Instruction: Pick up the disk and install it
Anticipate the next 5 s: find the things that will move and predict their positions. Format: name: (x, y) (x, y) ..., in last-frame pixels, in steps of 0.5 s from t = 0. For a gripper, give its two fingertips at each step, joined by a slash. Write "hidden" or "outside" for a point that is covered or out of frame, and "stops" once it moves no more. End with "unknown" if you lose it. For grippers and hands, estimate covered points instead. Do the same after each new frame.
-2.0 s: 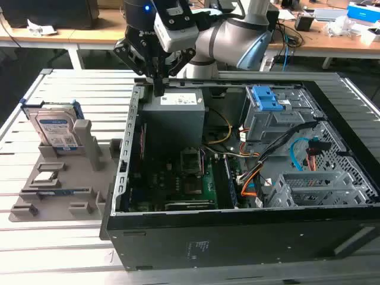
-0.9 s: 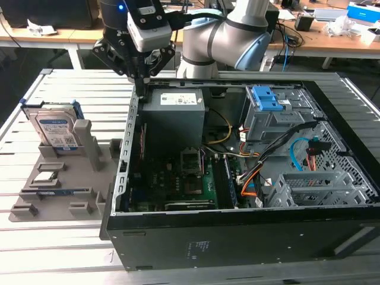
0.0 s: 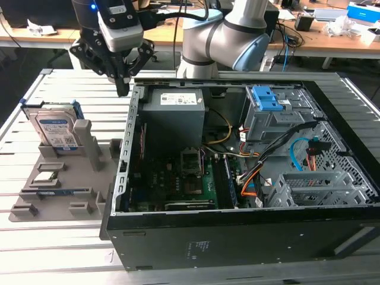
gripper: (131, 104)/(131, 104) (124, 104)/(123, 104) (117, 105)/(116, 105) (112, 105)/(112, 105) (104, 105)/(104, 105) (97, 106)/(97, 106) (89, 106)/(88, 106) (80, 107)/(80, 107) (74, 107)/(74, 107) (68, 107)/(68, 107) (61, 108)/(61, 108)

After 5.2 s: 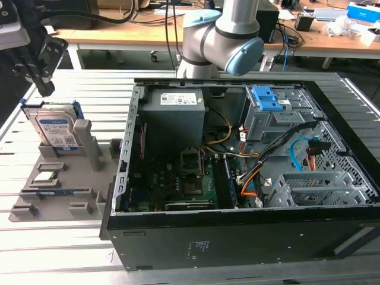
gripper: (58, 108)/(58, 108) (52, 108)/(51, 108) (44, 109)/(44, 109) (38, 109)/(38, 109) (30, 110)/(30, 110) (21, 110)/(21, 110) (15, 110)/(15, 110) (10, 111)/(9, 111) (3, 111)/(3, 111) outside outside

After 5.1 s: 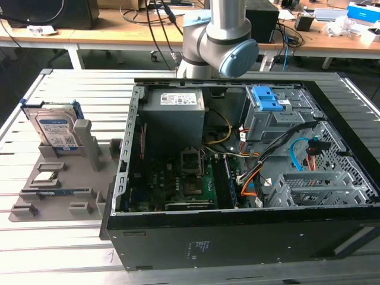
gripper: outside outside outside outside outside (3, 111)/(2, 111) (9, 111)/(9, 111) (15, 111)/(15, 111) (22, 110)/(22, 110) (26, 112)/(26, 112) (30, 110)/(29, 110)

